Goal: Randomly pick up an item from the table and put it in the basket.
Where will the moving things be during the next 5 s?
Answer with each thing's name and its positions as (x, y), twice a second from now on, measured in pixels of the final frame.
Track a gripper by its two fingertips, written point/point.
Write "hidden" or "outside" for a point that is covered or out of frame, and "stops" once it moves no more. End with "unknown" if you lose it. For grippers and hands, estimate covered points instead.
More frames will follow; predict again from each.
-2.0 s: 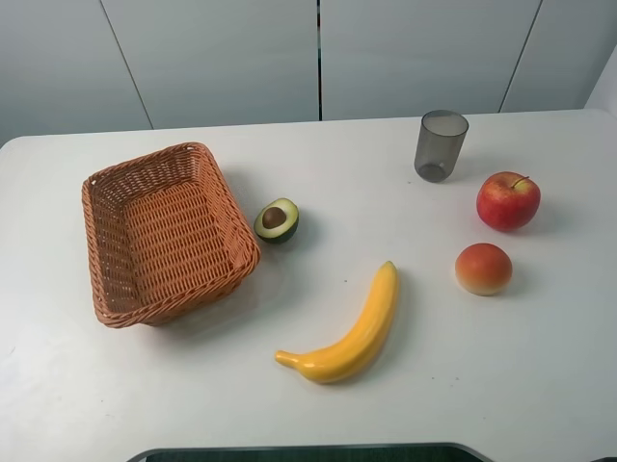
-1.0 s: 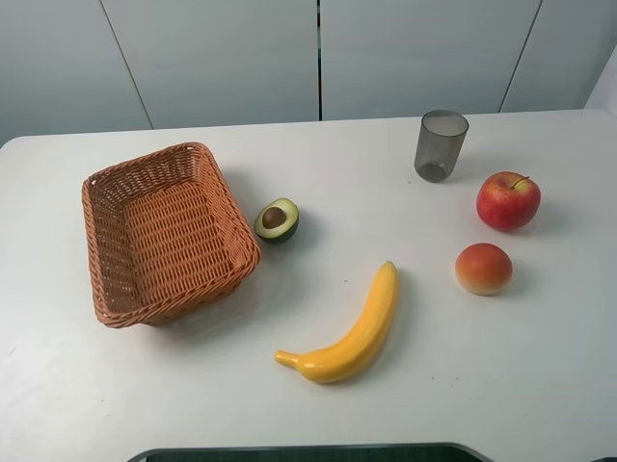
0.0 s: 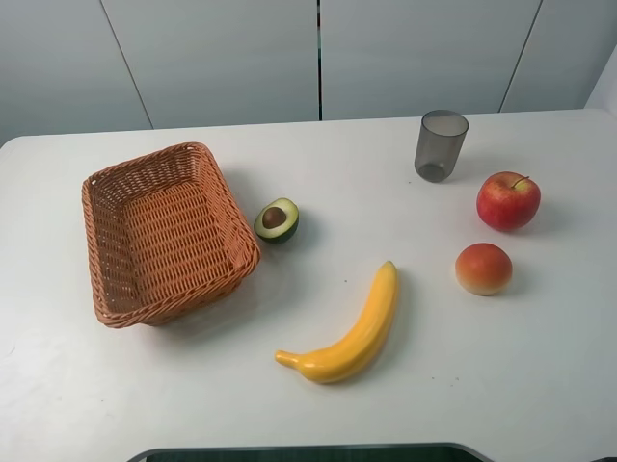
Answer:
yellow banana: (355, 339) (355, 339) (355, 339) (355, 339) (355, 339) (355, 339) (354, 339) (348, 341) (356, 345) (359, 306) (331, 221)
black robot gripper: outside outside outside (385, 268)/(478, 286) (368, 283)/(452, 300) (351, 299)/(426, 315) (339, 312)/(402, 327) (352, 316)/(385, 324) (356, 316)/(390, 320) (348, 273)/(385, 270) (307, 187)/(343, 176)

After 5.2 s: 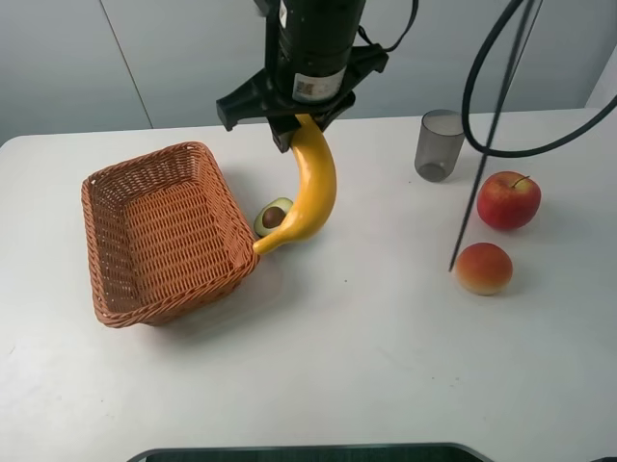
yellow banana: (310, 186) (264, 174) (217, 163) (207, 186) (201, 216) (181, 232) stops
black robot gripper: (282, 151)/(318, 139) (239, 152)/(270, 139) (196, 152)/(222, 139) (186, 178)/(210, 163) (178, 189)/(209, 164) (173, 203)/(215, 164) (184, 192)/(226, 150) outside outside outside outside

